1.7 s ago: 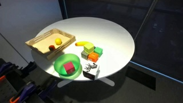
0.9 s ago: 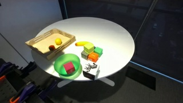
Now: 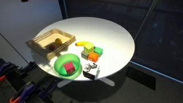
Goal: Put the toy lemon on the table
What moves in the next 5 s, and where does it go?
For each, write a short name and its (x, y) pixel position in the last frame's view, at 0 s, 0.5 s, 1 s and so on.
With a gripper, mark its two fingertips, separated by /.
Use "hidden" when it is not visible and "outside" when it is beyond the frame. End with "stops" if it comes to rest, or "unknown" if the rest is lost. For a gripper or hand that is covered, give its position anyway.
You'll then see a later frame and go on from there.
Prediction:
gripper: (24, 3)/outside (42, 4)/(33, 2) (50, 9)/(41, 7) (56, 16)/(47, 14) (58, 18)/(49, 16) (58, 19)/(49, 17) (61, 27)/(52, 25) (63, 31)/(54, 30) (62, 36)/(53, 34) (62, 39)/(53, 38) (63, 40)/(54, 39)

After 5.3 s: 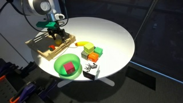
yellow toy lemon: (58, 41) (60, 42) (60, 39) (61, 36) (63, 38) (65, 41) (67, 43) (69, 45) (69, 47) (69, 49) (68, 50)
gripper: (63, 41)/(55, 40) (63, 41)/(58, 41) (63, 39)/(58, 39) (63, 36)/(59, 35) (65, 38)/(61, 37) (67, 41)/(63, 40) (70, 43)/(65, 42) (72, 45)/(66, 44) (72, 47)/(66, 46) (72, 49)/(66, 48) (74, 48)/(64, 46)

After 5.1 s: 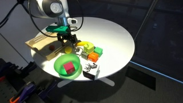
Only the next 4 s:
gripper: (74, 48)/(64, 46) (74, 42)/(65, 41) (70, 37)/(61, 35) (61, 34)/(52, 32) (57, 30)/(48, 27) (53, 23)/(45, 20) (52, 17)/(44, 14) (47, 11)/(39, 9) (43, 10)/(35, 8)

